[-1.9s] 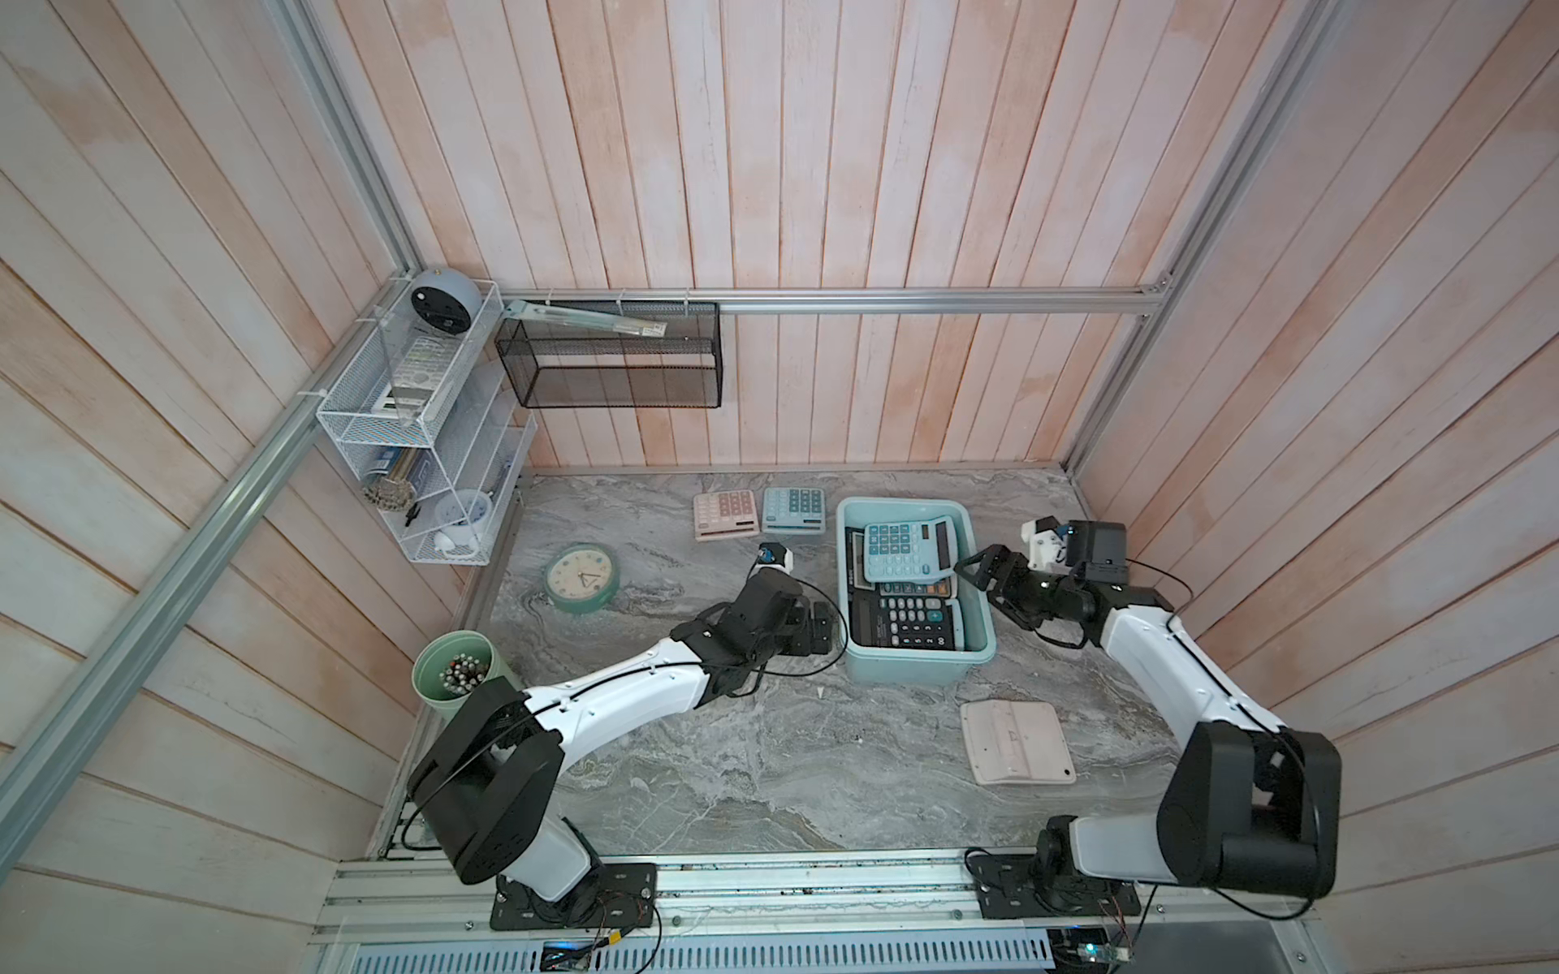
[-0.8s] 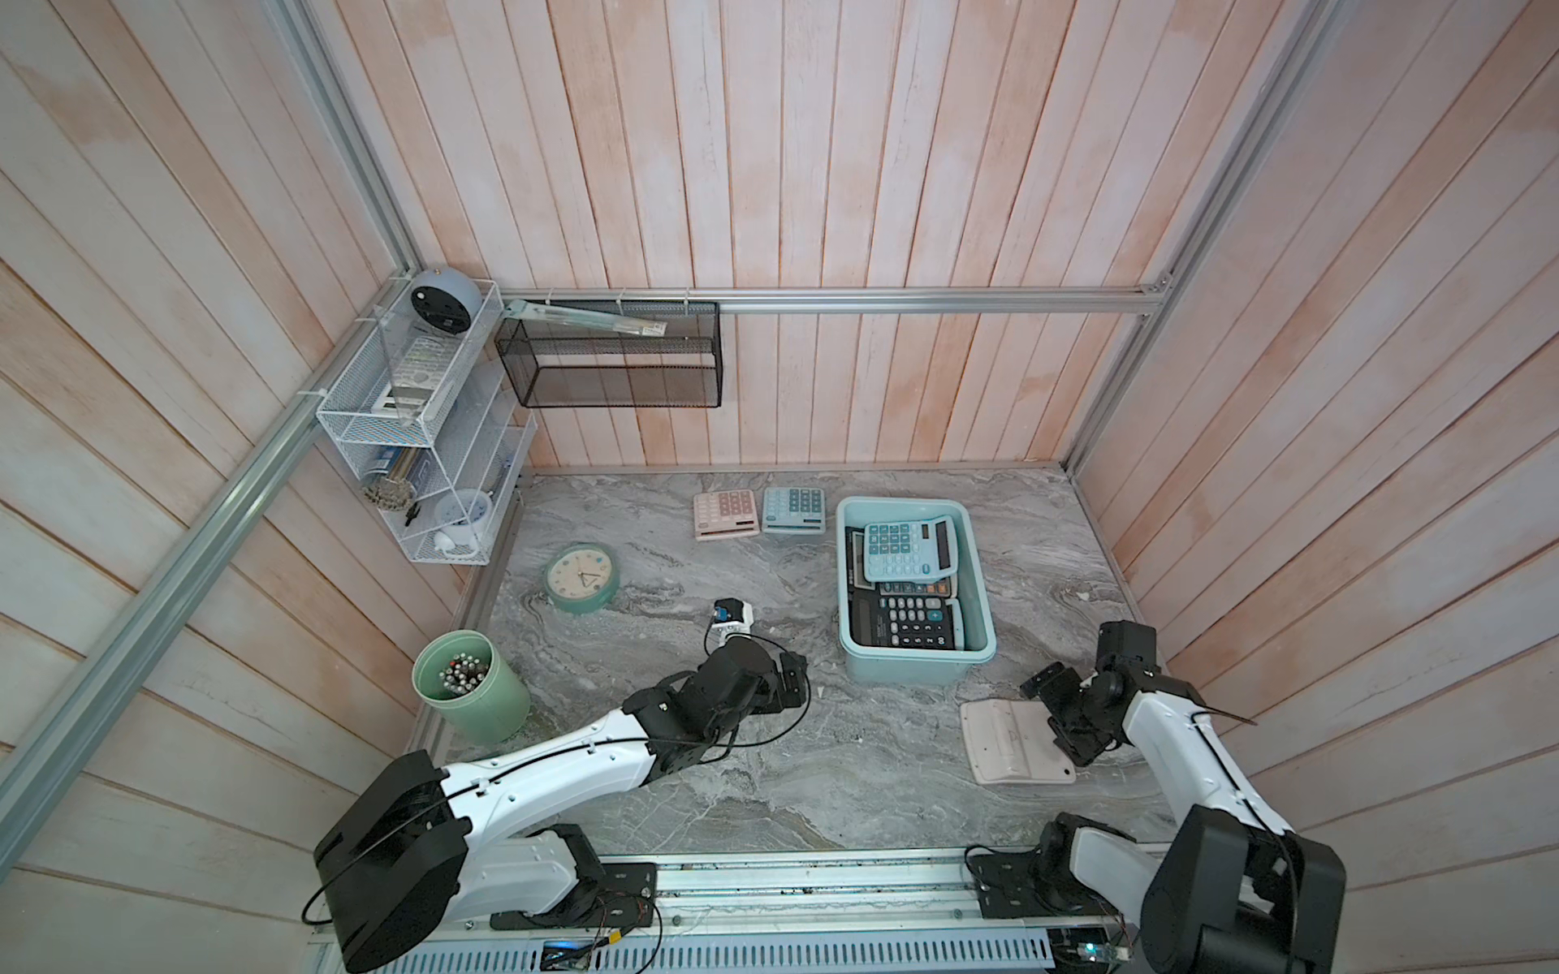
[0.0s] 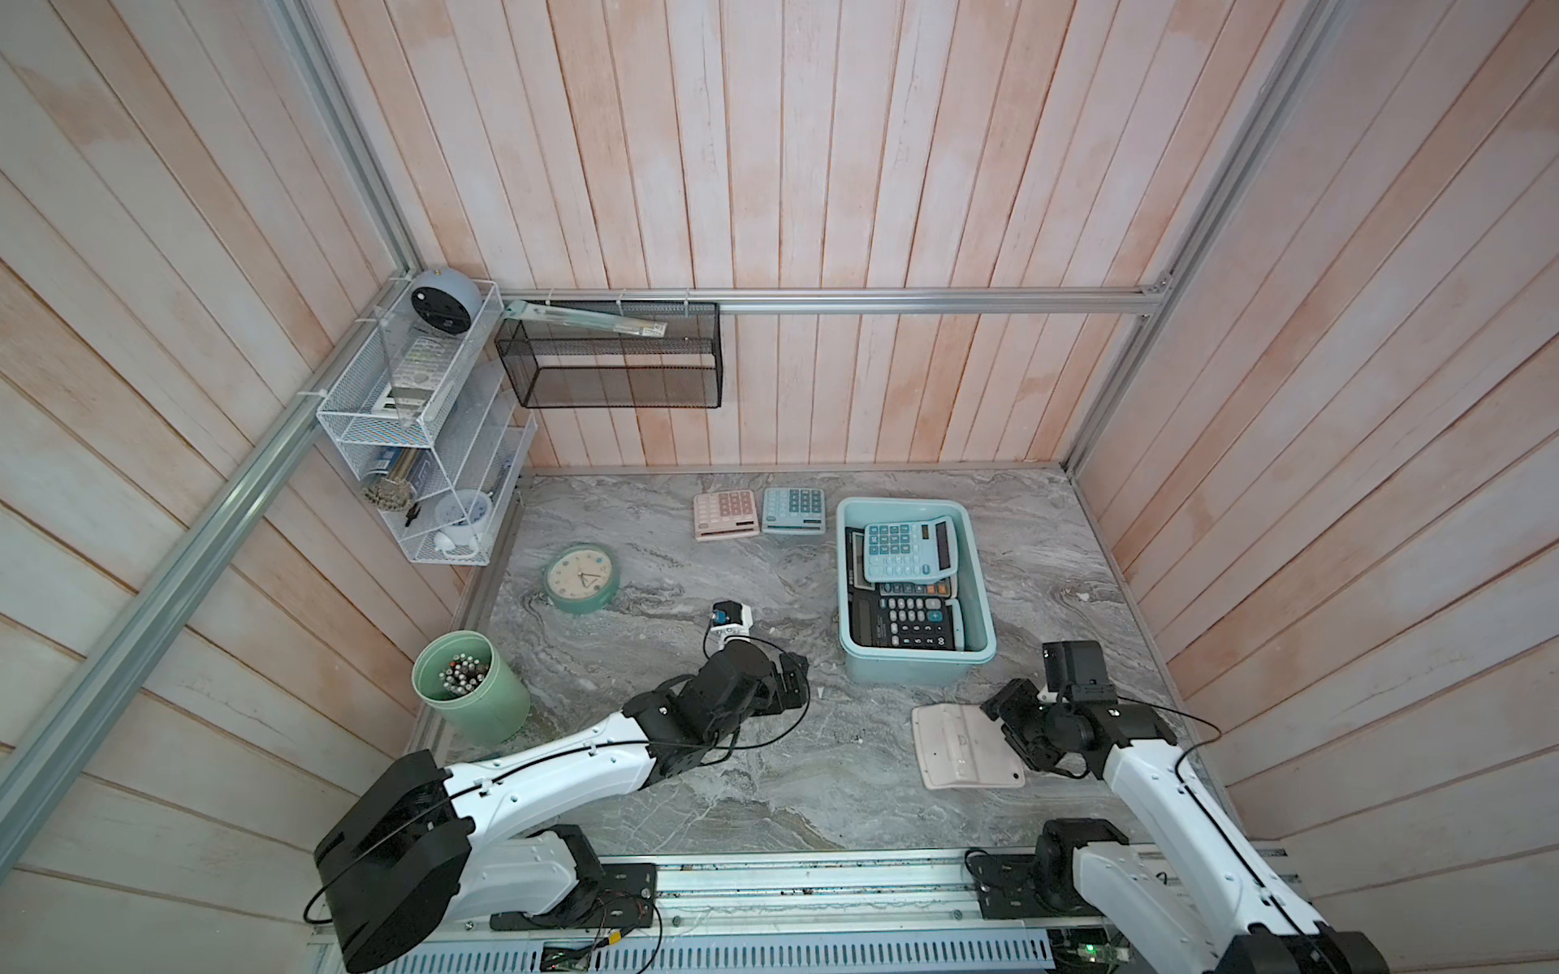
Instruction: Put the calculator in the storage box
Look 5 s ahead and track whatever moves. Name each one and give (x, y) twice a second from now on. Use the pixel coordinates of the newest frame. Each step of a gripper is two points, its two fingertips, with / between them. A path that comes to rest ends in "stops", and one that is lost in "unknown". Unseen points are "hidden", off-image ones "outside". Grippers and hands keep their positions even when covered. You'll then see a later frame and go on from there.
pink calculator: (970, 745) (970, 745) (933, 739) (915, 734) (896, 729) (878, 726) (860, 723) (855, 723) (853, 716) (828, 723) (813, 729)
light blue storage box: (913, 589) (913, 589) (913, 589) (913, 589) (912, 589) (903, 587) (887, 582) (887, 580) stops
robot's left gripper: (748, 670)/(806, 663) (754, 684)/(811, 676) (761, 702)/(814, 691) (772, 717)/(822, 702) (768, 720)/(811, 700) (797, 716)/(823, 693) (792, 727)/(822, 702) (791, 731)/(830, 711) (802, 734)/(838, 714) (783, 750)/(814, 727) (757, 739)/(787, 711)
robot's right gripper: (987, 700)/(1010, 730) (1008, 723)/(1033, 756) (960, 722)/(983, 748) (945, 720)/(969, 742) (923, 711)/(946, 727) (908, 717)/(931, 732) (889, 712)/(910, 726) (891, 725)/(912, 738) (881, 719)/(903, 730) (860, 720)/(880, 729) (848, 732)/(867, 739)

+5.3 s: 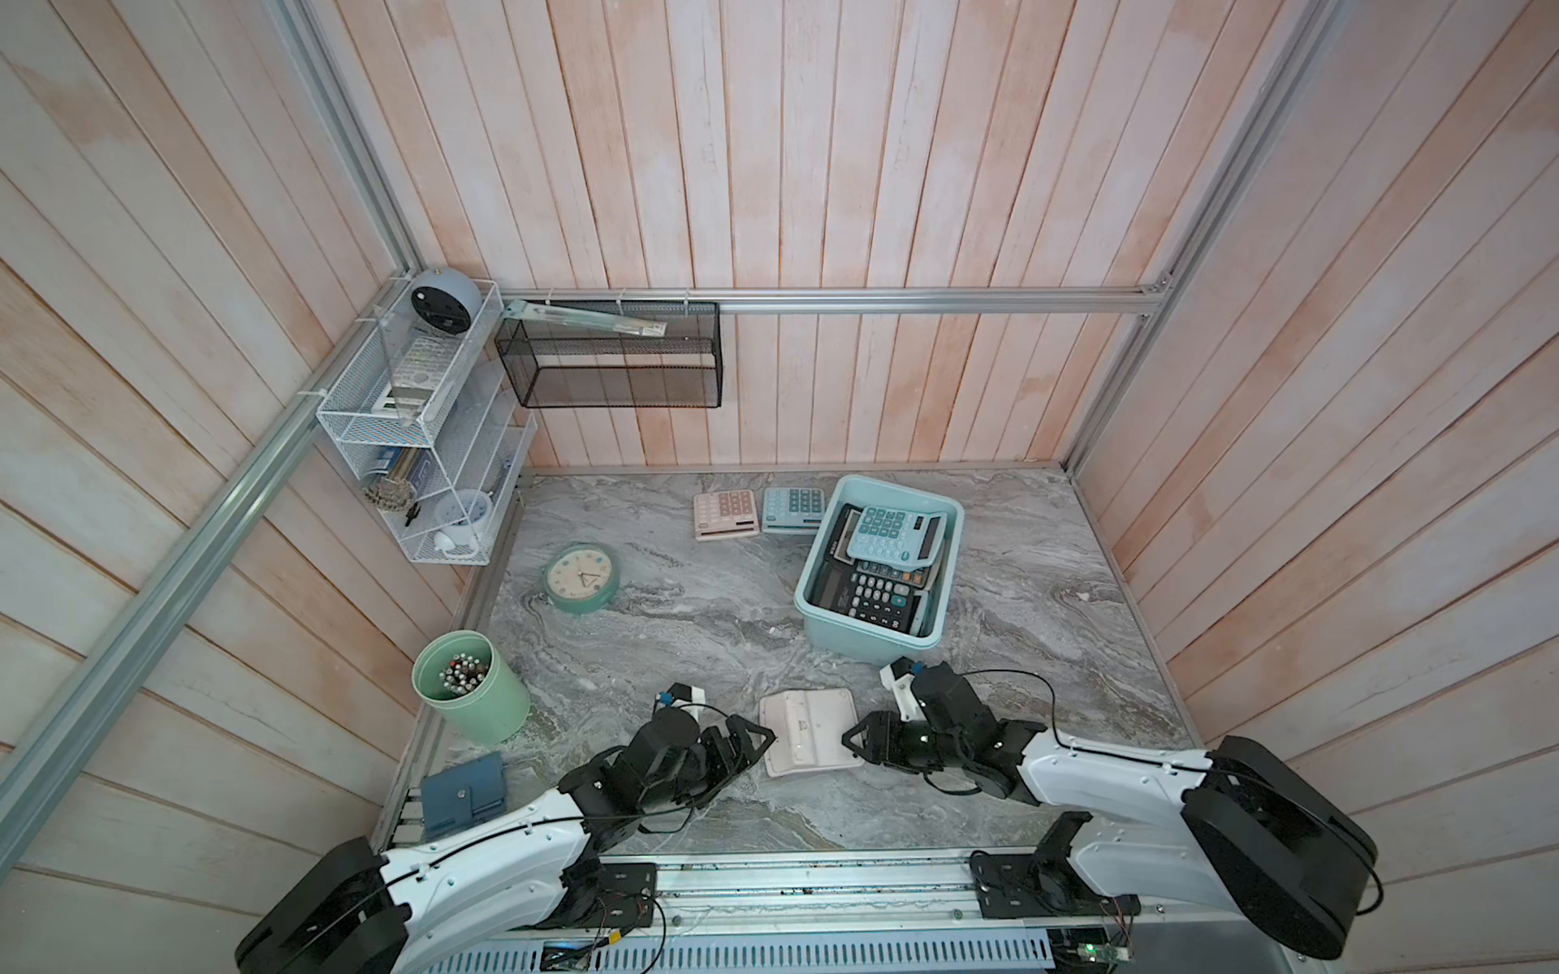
pink calculator: (811, 730) (777, 728) (760, 726) (760, 716) (758, 716) (750, 716) (743, 716) (735, 706) (728, 681) (721, 656) (727, 623)
robot's left gripper: (735, 767)/(773, 736) (728, 781)/(764, 744) (724, 762)/(748, 728) (717, 741)/(737, 708) (716, 739)/(737, 706) (718, 739)/(739, 705) (726, 729)/(739, 706) (730, 718)/(735, 711) (729, 712)/(734, 707) (726, 677)/(734, 673) (724, 638)/(735, 639)
robot's right gripper: (844, 736)/(865, 742) (808, 749)/(827, 752) (787, 752)/(805, 755) (780, 753)/(797, 756) (802, 710)/(831, 707) (789, 706)/(817, 696) (775, 717)/(799, 709) (774, 719)/(798, 711) (786, 696)/(812, 689) (806, 655)/(844, 655) (870, 586)/(903, 606)

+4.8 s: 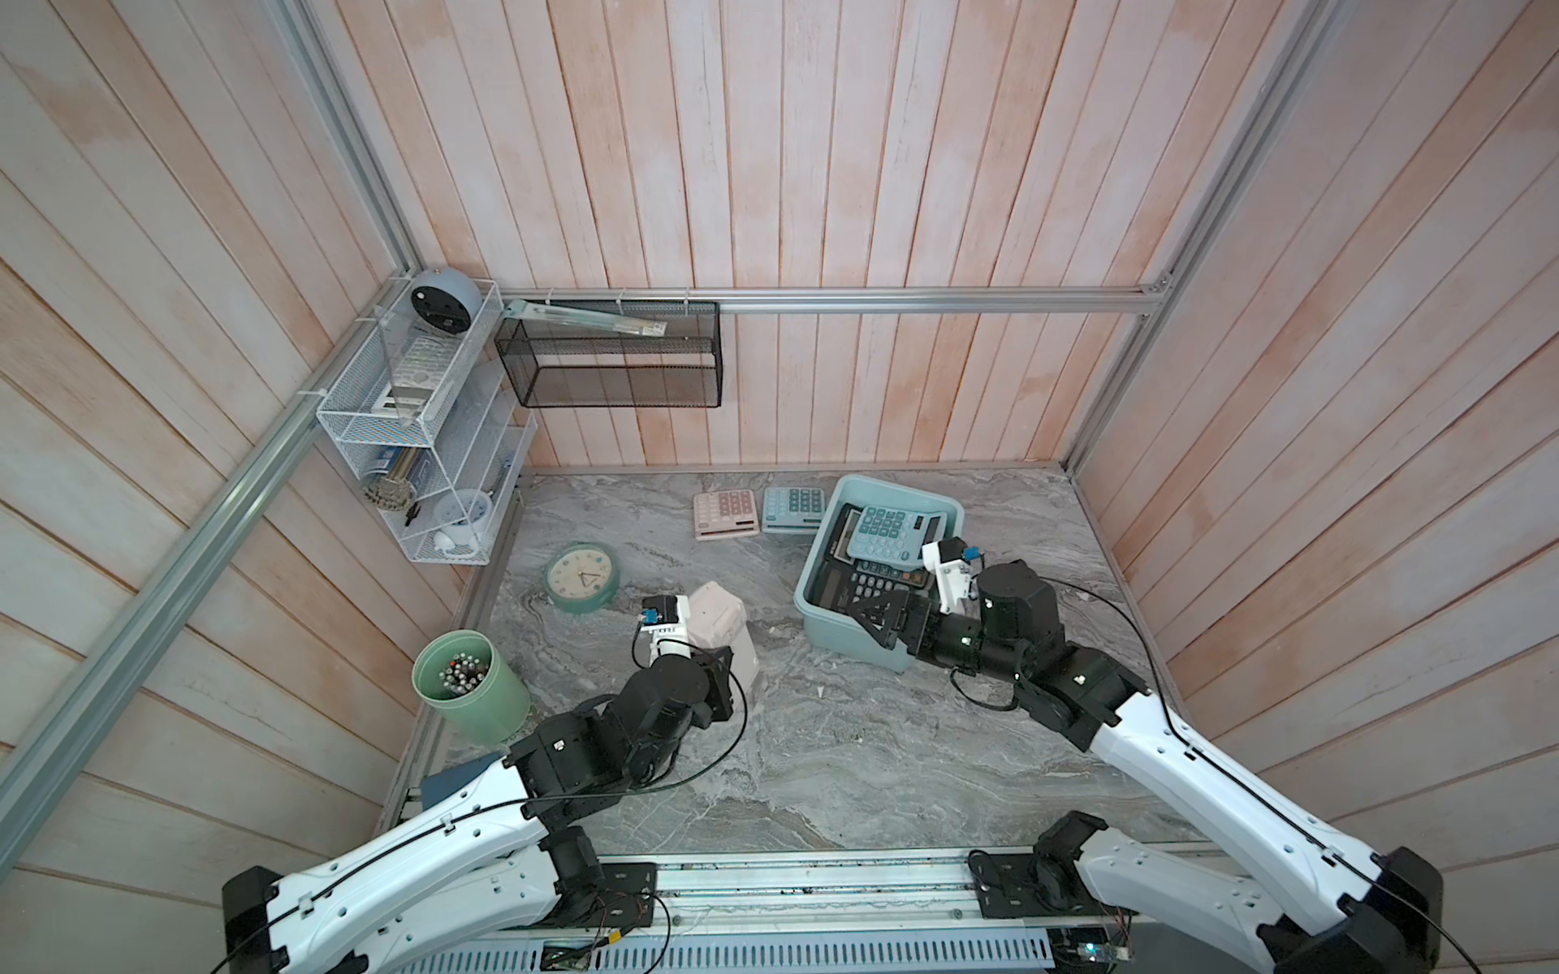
pink calculator: (716, 640) (743, 597) (750, 597) (754, 599) (759, 602) (764, 603) (783, 597) (841, 581) (865, 587) (880, 581) (882, 592)
robot's left gripper: (716, 654)/(726, 653) (735, 623)/(746, 627) (751, 618)/(761, 622) (761, 616)/(768, 620) (764, 616)/(771, 620) (770, 625)/(775, 630) (754, 607)/(788, 633) (728, 602)/(786, 634) (665, 590)/(737, 597) (697, 578)/(760, 572) (728, 556)/(781, 541)
robot's right gripper: (851, 610)/(886, 623) (877, 549)/(908, 574) (857, 531)/(893, 554) (784, 548)/(828, 550) (773, 574)/(806, 568) (782, 581)/(787, 580) (803, 578)/(810, 577) (881, 558)/(887, 559) (895, 571)/(901, 573) (924, 566)/(929, 570) (923, 577)/(928, 582)

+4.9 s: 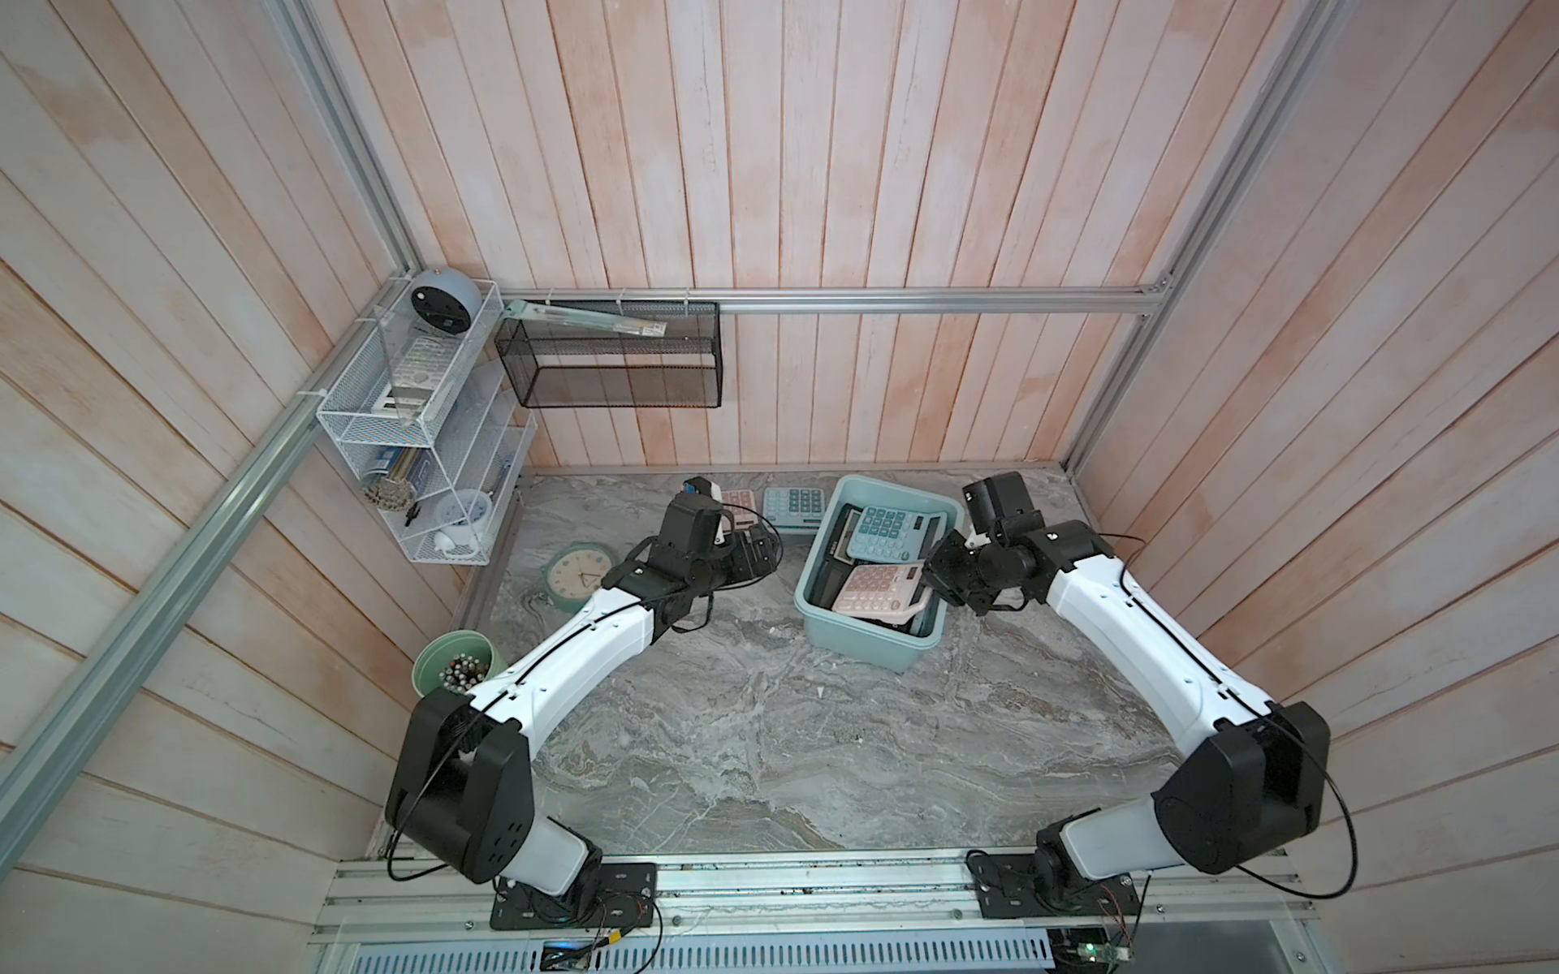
pink calculator: (882, 592) (882, 592) (878, 594) (877, 594) (884, 597) (899, 607) (915, 626) (912, 652) (909, 678) (891, 687) (884, 689)
light blue storage box: (879, 570) (879, 570) (879, 570) (879, 570) (884, 573) (896, 582) (912, 601) (907, 624) (902, 647) (884, 654) (877, 655)
light blue calculator: (894, 536) (894, 536) (894, 536) (894, 536) (895, 537) (905, 544) (918, 559) (907, 580) (895, 601) (876, 607) (870, 609)
robot's left gripper: (722, 557)/(777, 542) (753, 551)/(803, 534) (773, 540)/(821, 523) (810, 557)/(859, 544) (813, 572)/(862, 559) (825, 558)/(873, 544) (857, 596)/(909, 584) (858, 656)/(913, 646) (833, 664)/(888, 651) (806, 669)/(861, 651) (762, 633)/(810, 605)
robot's right gripper: (923, 575)/(928, 580) (923, 575)/(928, 580) (933, 564)/(963, 588) (957, 569)/(990, 587) (940, 556)/(968, 572) (932, 557)/(957, 575) (960, 594)/(988, 613) (968, 620)/(998, 639) (947, 624)/(972, 645) (918, 627)/(944, 646) (933, 617)/(964, 638)

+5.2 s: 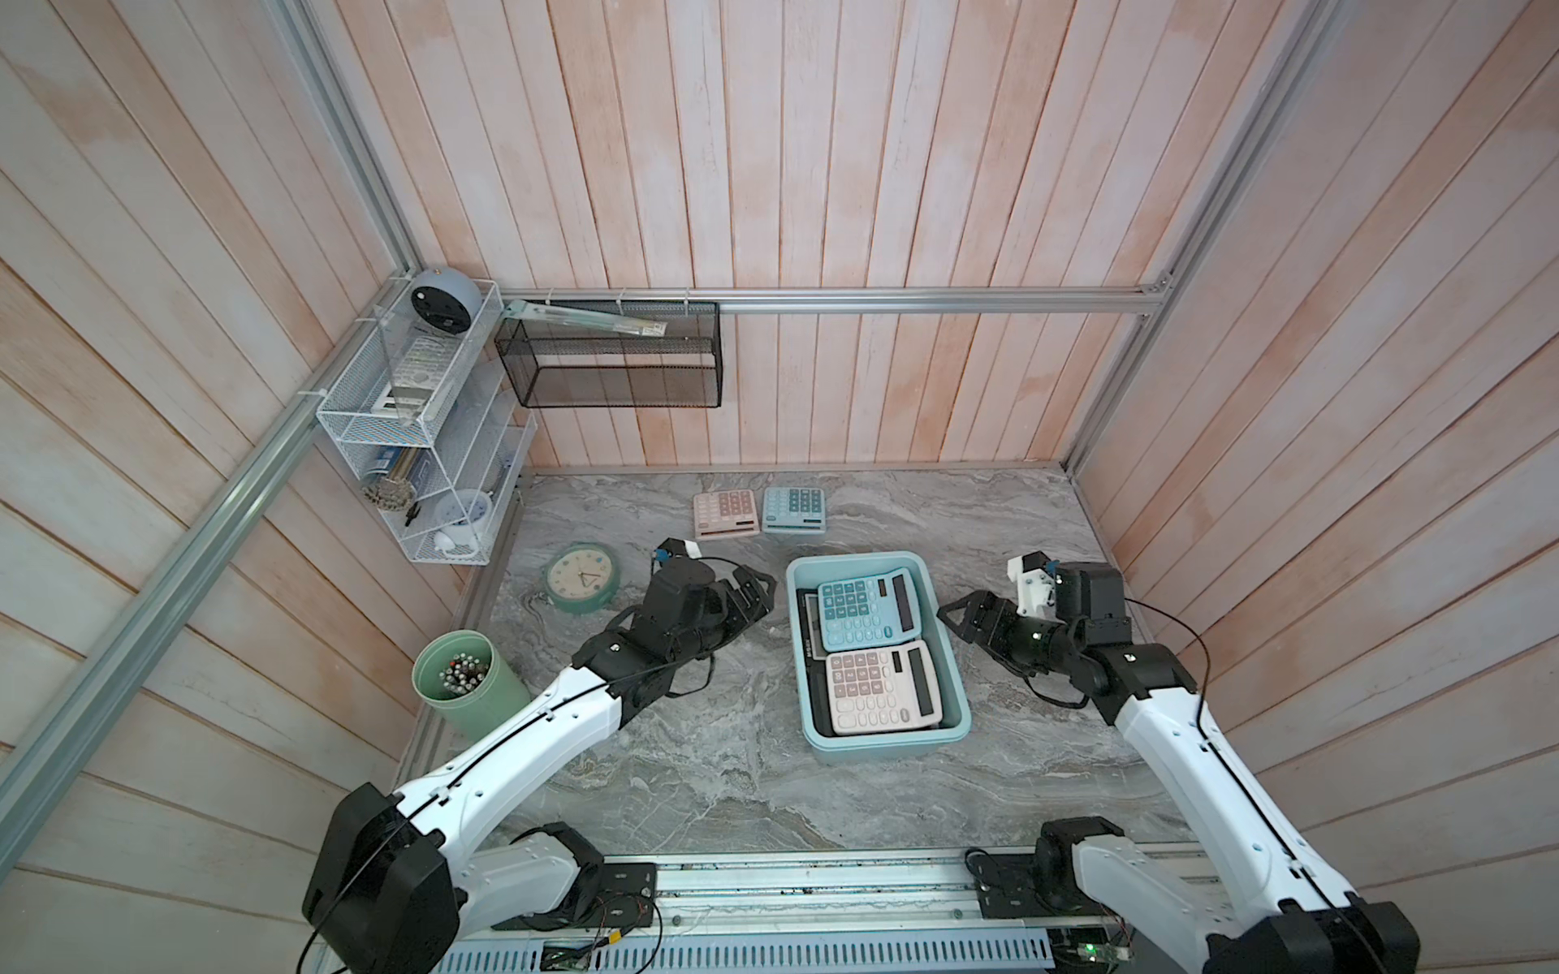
pink calculator: (726, 514) (726, 514) (726, 514) (726, 514) (728, 511) (719, 507) (721, 508) (768, 529) (841, 586) (862, 604) (857, 599)
robot's left gripper: (728, 615)/(773, 582) (704, 587)/(732, 541) (714, 556)/(724, 510) (721, 540)/(721, 508) (724, 536)/(724, 523) (715, 539)/(715, 538) (702, 526)/(702, 524) (729, 542)/(730, 541) (807, 589)/(808, 589) (830, 598)/(832, 598) (823, 590)/(824, 590)

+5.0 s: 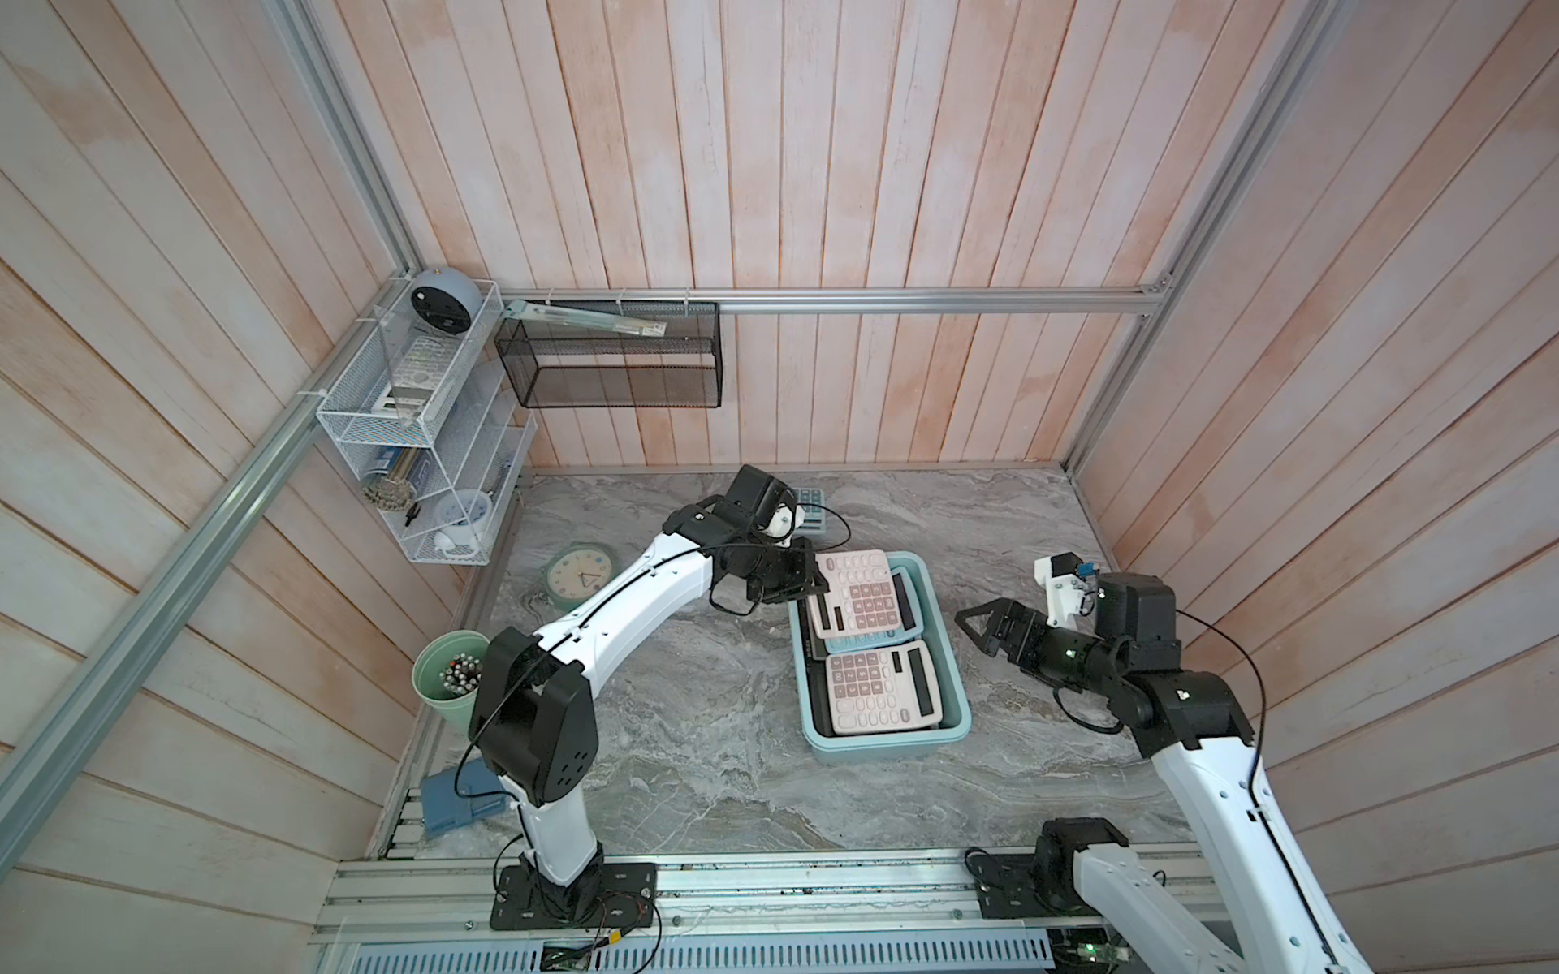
light blue calculator: (794, 509) (794, 509) (794, 509) (794, 509) (794, 509) (794, 509) (794, 509) (794, 509) (784, 514) (750, 475) (755, 492)
robot's left gripper: (823, 590)/(824, 590) (812, 595)/(827, 591) (803, 578)/(823, 572) (778, 564)/(813, 553) (728, 550)/(769, 514) (745, 560)/(760, 515) (776, 545)/(781, 514) (779, 532)/(780, 522) (766, 531)/(766, 531) (727, 493)/(727, 493) (724, 509)/(724, 509)

